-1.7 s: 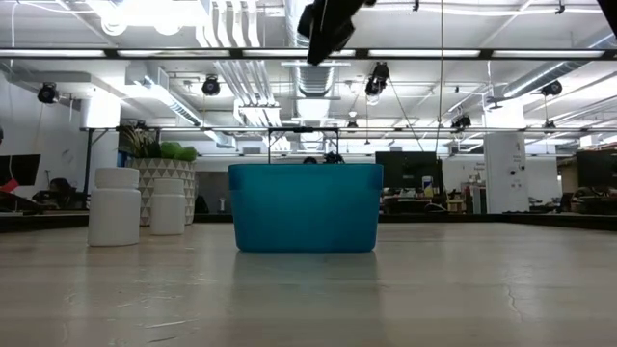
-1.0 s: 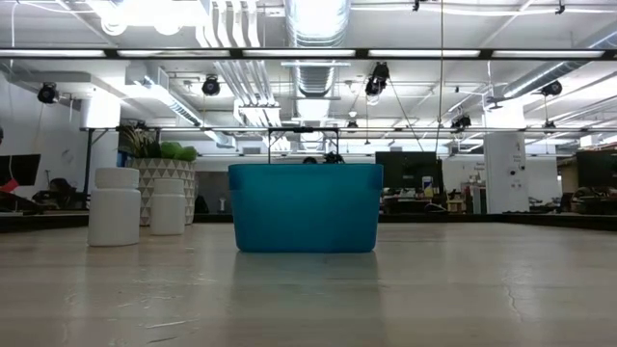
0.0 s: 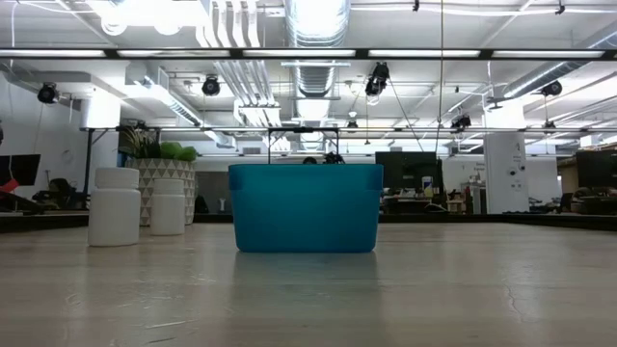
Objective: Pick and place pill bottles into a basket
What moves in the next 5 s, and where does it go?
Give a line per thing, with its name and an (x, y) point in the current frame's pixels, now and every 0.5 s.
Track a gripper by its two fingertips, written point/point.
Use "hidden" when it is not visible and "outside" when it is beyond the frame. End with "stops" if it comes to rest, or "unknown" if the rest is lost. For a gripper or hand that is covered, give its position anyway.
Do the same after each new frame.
white pill bottle: hidden hidden hidden hidden hidden hidden hidden (615, 141) (551, 119) (445, 83) (354, 64)
robot's right gripper: outside outside outside outside outside outside outside outside (544, 65)/(516, 91) (441, 33)/(430, 59) (359, 45)/(352, 62)

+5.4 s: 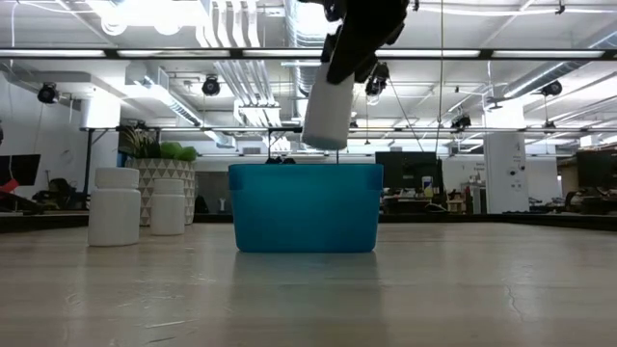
white pill bottle: (329, 106) (335, 147) (343, 179) (346, 182) (347, 184) hidden hidden hidden hidden hidden hidden
robot's right gripper: (331, 84)/(325, 97) (334, 126)/(328, 134) (342, 158)/(336, 163) (345, 162)/(337, 166) (349, 162)/(339, 168) (347, 160)/(336, 167) (314, 116)/(307, 129) (268, 63)/(274, 79) (255, 7)/(266, 23) outside outside

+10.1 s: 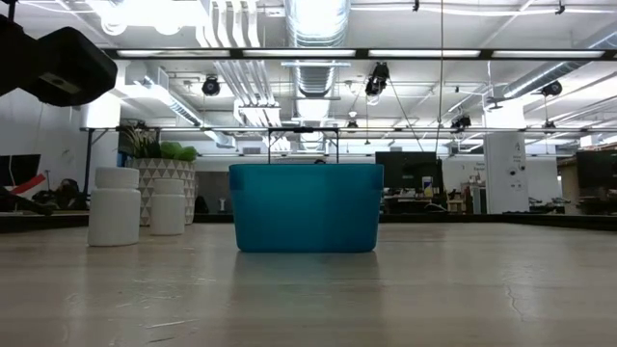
white pill bottle: hidden hidden (96, 80) (160, 89) (220, 93) (253, 104) (279, 120) (287, 141) (286, 156) (282, 179) hidden
robot's left gripper: outside outside (99, 64)/(69, 39) (184, 72)/(168, 58) (227, 80)/(212, 68) (260, 88)/(245, 79) (284, 100)/(275, 91) (293, 115)/(284, 106) (291, 141)/(281, 132) (299, 151)/(290, 143) (287, 182)/(279, 175)

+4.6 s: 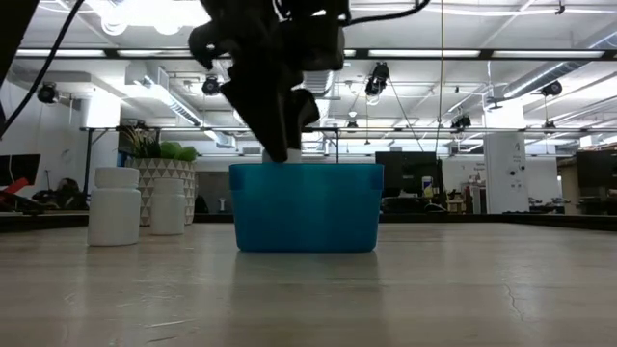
robot's left gripper: (291, 161)/(282, 154) (289, 181)/(281, 174) (289, 173)/(278, 160) (286, 114)/(275, 95) (257, 34)/(246, 7) (205, 0)/outside (163, 18)/outside (144, 90)/(117, 67) (134, 134)/(107, 115) (136, 166)/(111, 153) (128, 201)/(103, 192)

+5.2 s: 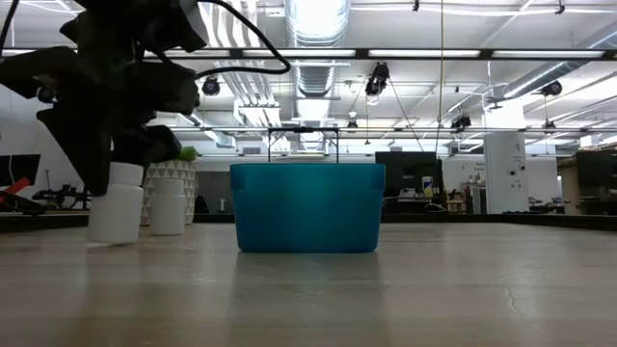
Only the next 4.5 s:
white pill bottle: (117, 203) (135, 178) (181, 115) (216, 84) (247, 86) (275, 107) (279, 149) (277, 180) (280, 180) (282, 181)
robot's left gripper: (134, 198)/(109, 188) (145, 175)/(129, 163) (186, 111)/(174, 97) (219, 86)/(211, 74) (243, 76)/(234, 62) (276, 109)/(267, 100) (278, 145)/(271, 138) (278, 175)/(270, 169) (285, 176)/(278, 170) (285, 177)/(278, 171)

